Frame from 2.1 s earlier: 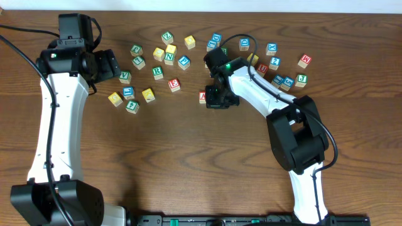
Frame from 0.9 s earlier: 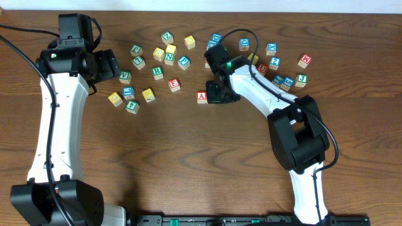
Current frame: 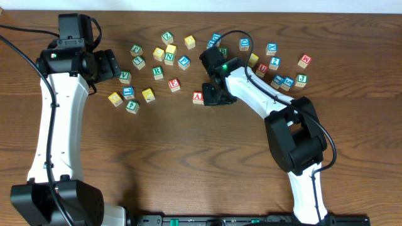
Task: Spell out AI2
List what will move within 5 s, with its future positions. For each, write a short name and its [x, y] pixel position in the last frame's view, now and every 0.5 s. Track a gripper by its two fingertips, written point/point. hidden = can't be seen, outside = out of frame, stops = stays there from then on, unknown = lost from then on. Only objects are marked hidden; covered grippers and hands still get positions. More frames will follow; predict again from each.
blue number 2 block: [274, 63] [274, 63] [274, 63] [274, 63] [274, 63] [274, 63] hidden hidden hidden hidden [219, 92]
robot's right gripper: [214, 101]/[214, 101] [212, 98]/[212, 98] [214, 98]/[215, 98] [262, 43]/[272, 46] [269, 44]/[279, 47] [276, 50]/[284, 53] [272, 59]/[281, 63] [274, 62]/[279, 63] [276, 54]/[282, 56] [245, 64]/[251, 65] [216, 90]/[222, 90]

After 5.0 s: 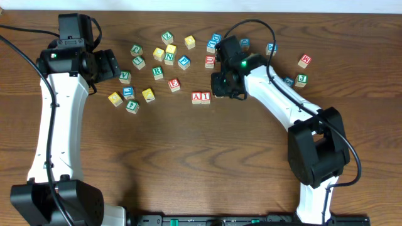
robot's left gripper: [75, 76]/[108, 67] [75, 76]/[108, 67] [75, 76]/[108, 67] [74, 75]/[108, 65] [94, 71]/[112, 65] [144, 86]/[145, 86] [177, 97]/[178, 97] [188, 98]/[189, 98] [191, 97]/[192, 97] [194, 95]/[194, 95] [196, 95]/[197, 95]
robot's right gripper: [216, 90]/[222, 90] [216, 93]/[223, 93] [214, 95]/[226, 95] [226, 83]/[232, 83] [232, 92]/[234, 92] [231, 95]/[233, 96] [230, 94]/[232, 94] stops

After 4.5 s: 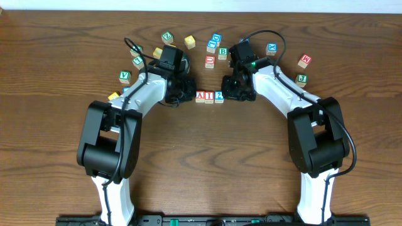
robot's left gripper: [194, 95]/[194, 95] [196, 95]/[197, 95] [196, 94]/[197, 94] [197, 95]/[198, 94] [197, 95]/[198, 95] [197, 95]/[198, 94] [192, 96]/[193, 95] [154, 70]/[156, 70] [79, 75]/[109, 59] stops
robot's right gripper: [226, 95]/[229, 96] [227, 95]/[231, 95] [227, 94]/[232, 95] [228, 94]/[233, 94] [228, 94]/[233, 95] [230, 94]/[234, 95] [236, 96]/[241, 97] [260, 76]/[268, 78] [291, 69]/[324, 79] [303, 71]/[338, 83] [305, 66]/[343, 75]

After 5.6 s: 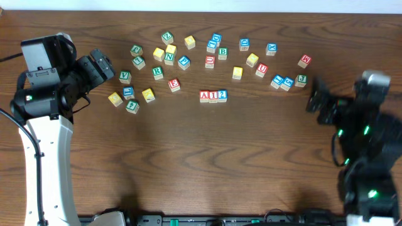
robot's left gripper: [79, 76]/[108, 60] [79, 76]/[108, 60] [79, 76]/[108, 60] [79, 76]/[108, 60] [79, 76]/[108, 60] [76, 85]/[106, 70] [76, 106]/[111, 98] [88, 126]/[123, 123] [88, 130]/[123, 128] stops
robot's right gripper: [315, 77]/[354, 82] [299, 120]/[334, 121] [293, 127]/[326, 128] stops

